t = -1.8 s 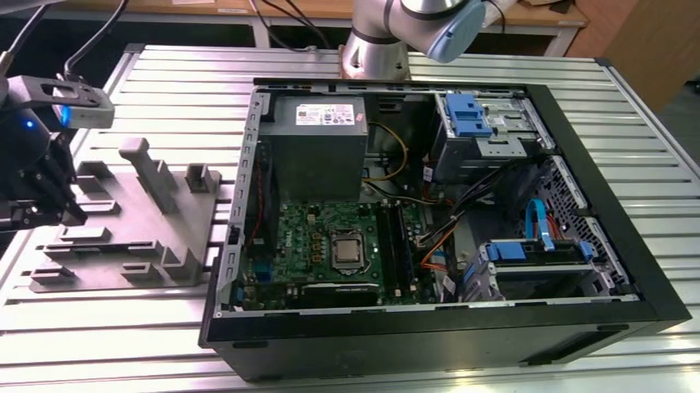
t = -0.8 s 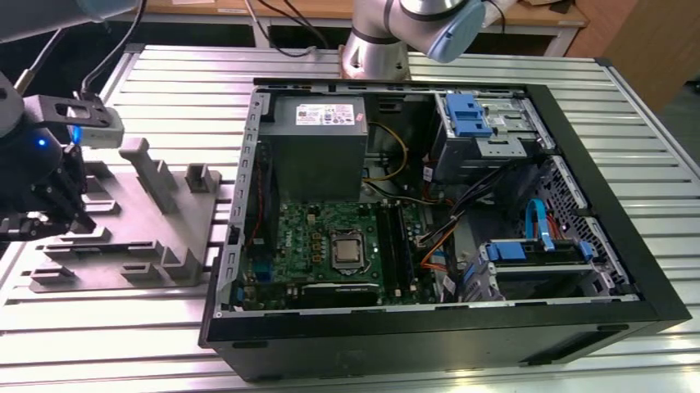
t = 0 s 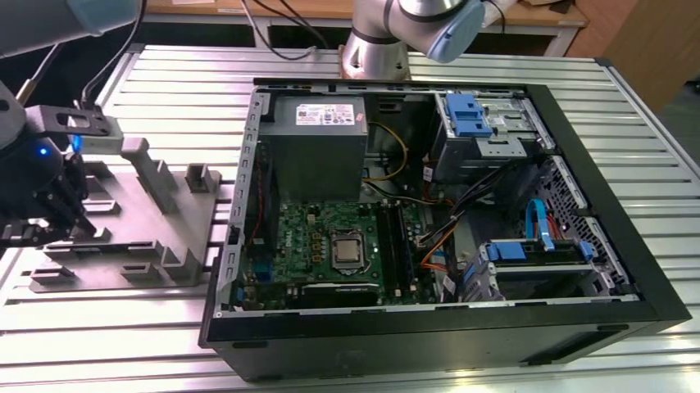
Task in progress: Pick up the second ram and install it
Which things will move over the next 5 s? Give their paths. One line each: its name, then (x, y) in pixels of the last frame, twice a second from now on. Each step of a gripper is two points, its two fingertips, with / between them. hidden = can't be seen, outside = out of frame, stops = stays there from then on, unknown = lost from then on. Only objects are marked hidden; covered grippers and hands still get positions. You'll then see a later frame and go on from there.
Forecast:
gripper: (93, 243)/(93, 243) (97, 246)/(96, 246) (99, 248)/(99, 248) (99, 248)/(99, 248) (101, 244)/(97, 253) (104, 241)/(97, 258) stops

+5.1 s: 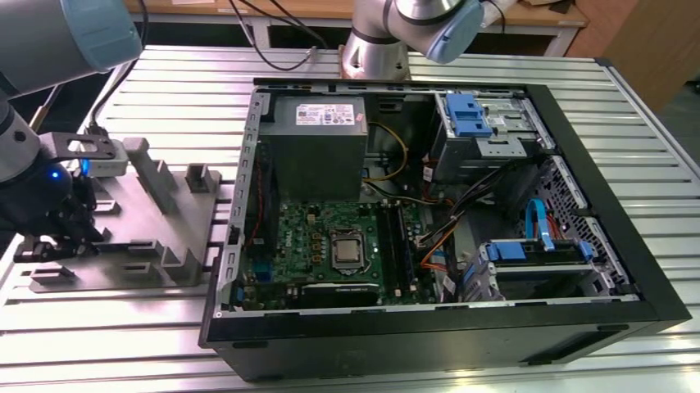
black RAM stick: (101, 249) (101, 249) (101, 249) (101, 249) (101, 249) (101, 249) (100, 248) (95, 243) (91, 238) (86, 232) (79, 224)
gripper: (102, 248)/(98, 261) (102, 249)/(98, 260) (101, 252)/(99, 258) (101, 254)/(100, 255) (100, 254)/(100, 255) (101, 254)/(100, 255) (100, 254)/(100, 255) (97, 250)/(96, 251) (92, 246)/(92, 247) (85, 239)/(84, 240) (77, 231)/(76, 232)

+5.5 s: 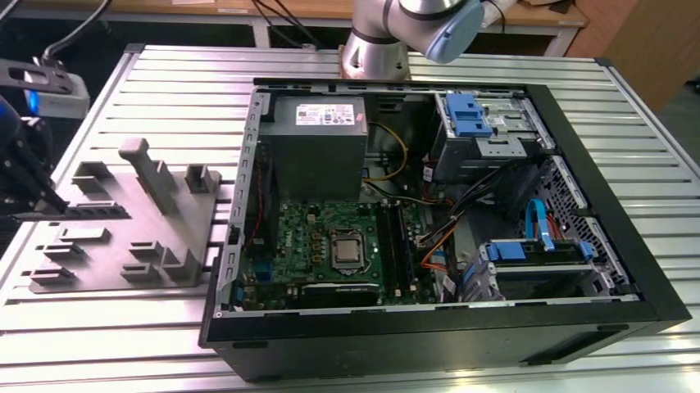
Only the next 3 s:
black RAM stick: (70, 214) (59, 203) (49, 192) (38, 180) (27, 165) (15, 150) (5, 138)
gripper: (66, 222)/(66, 223) (55, 211)/(54, 212) (42, 200)/(42, 201) (29, 188)/(28, 189) (14, 175)/(14, 176) outside outside

